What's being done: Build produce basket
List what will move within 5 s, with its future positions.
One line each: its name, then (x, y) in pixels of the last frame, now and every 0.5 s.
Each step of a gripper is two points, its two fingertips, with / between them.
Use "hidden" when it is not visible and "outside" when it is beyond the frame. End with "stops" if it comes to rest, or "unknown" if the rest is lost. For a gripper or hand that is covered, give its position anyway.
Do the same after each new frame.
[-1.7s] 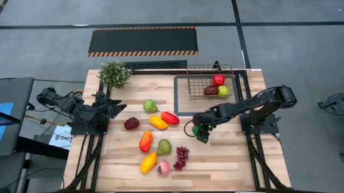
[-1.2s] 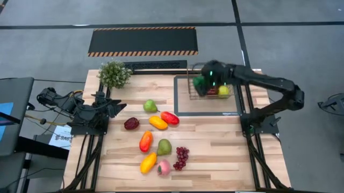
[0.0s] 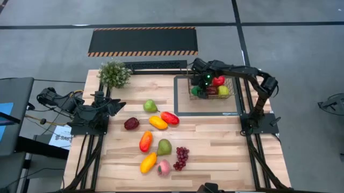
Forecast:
olive green pear: (164, 147) (164, 147) (164, 147) (164, 147) (164, 147) (164, 147) (167, 147) (174, 147) (173, 144) (181, 136) (188, 128)
robot's left gripper: (121, 100)/(126, 103) (120, 100)/(126, 102) (120, 100)/(126, 102) (120, 100)/(126, 102) (121, 102)/(126, 105) (122, 102)/(127, 106) (122, 105)/(127, 110) stops
robot's right gripper: (198, 96)/(198, 89) (197, 96)/(197, 88) (197, 97)/(197, 87) (196, 91)/(197, 81) (181, 117)/(179, 106) (167, 141)/(162, 127) (160, 152)/(154, 139) (165, 154)/(160, 142) (172, 151)/(169, 139) (176, 132)/(176, 120) (182, 133)/(181, 121)

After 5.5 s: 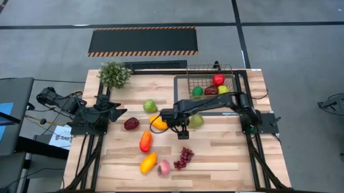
olive green pear: (196, 121) (198, 121) (201, 122) (203, 122) (203, 123) (204, 124) (207, 126) (207, 107) (207, 88) (206, 77) (205, 80)
robot's right gripper: (183, 134)/(183, 121) (194, 126)/(192, 113) (197, 129)/(196, 116) (194, 124)/(194, 112) (200, 119)/(209, 111) (199, 125)/(206, 116) (200, 126)/(205, 118) (197, 114)/(203, 108) (200, 74)/(208, 71) stops

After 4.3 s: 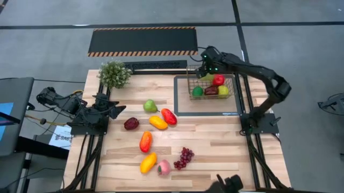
olive green pear: (207, 76) (206, 79) (205, 82) stops
bright green pear: (150, 106) (150, 106) (150, 106) (150, 106) (150, 106) (150, 106) (150, 106) (155, 109) (165, 91) (177, 84) (190, 81)
robot's right gripper: (200, 72)/(208, 69) (199, 73)/(208, 71) (201, 73)/(211, 70) (183, 90)/(191, 85) (154, 103)/(160, 94) (145, 108)/(149, 98) (146, 109)/(151, 100) (149, 109)/(153, 103) (153, 93)/(158, 86) (182, 66)/(189, 61) (191, 71)/(199, 71)

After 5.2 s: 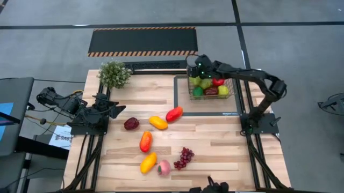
red mango: (174, 114) (174, 114) (174, 114) (174, 114) (174, 115) (173, 115) (185, 101) (198, 86) (212, 75) (221, 77) (222, 79)
robot's right gripper: (191, 73)/(198, 74) (189, 73)/(198, 75) (188, 68)/(198, 69) (174, 105)/(177, 93) (173, 118)/(171, 105) (177, 121)/(175, 109) (175, 119)/(174, 110) (184, 89)/(188, 80) (213, 78)/(219, 71) (217, 83)/(226, 79) (218, 83)/(229, 78)

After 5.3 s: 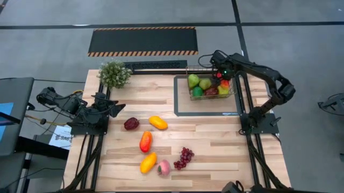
yellow mango: (158, 122) (158, 122) (158, 122) (158, 121) (158, 120) (158, 119) (177, 86) (196, 70) (207, 70) (207, 73) (208, 74)
robot's right gripper: (218, 83)/(230, 78) (204, 79)/(215, 73) (165, 113)/(171, 102) (157, 124)/(162, 112) (159, 128)/(163, 117) (161, 124)/(163, 118) (169, 100)/(173, 94) (204, 71)/(208, 64) (210, 77)/(212, 69) (210, 77)/(211, 68) (211, 75)/(213, 66)

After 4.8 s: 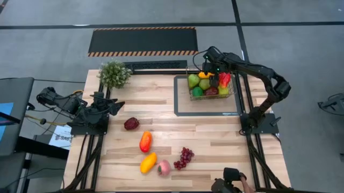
robot's left gripper: (118, 100)/(125, 102) (118, 102)/(125, 104) (119, 104)/(126, 107) (120, 106)/(126, 110) stops
robot's right gripper: (211, 77)/(212, 67) (197, 76)/(200, 66) (177, 105)/(180, 94) (182, 147)/(180, 135) (190, 168)/(187, 156) (189, 168)/(181, 154) (187, 168)/(180, 154) (184, 165)/(180, 156) (183, 160)/(181, 156) (176, 139)/(175, 134) (186, 96)/(187, 91)

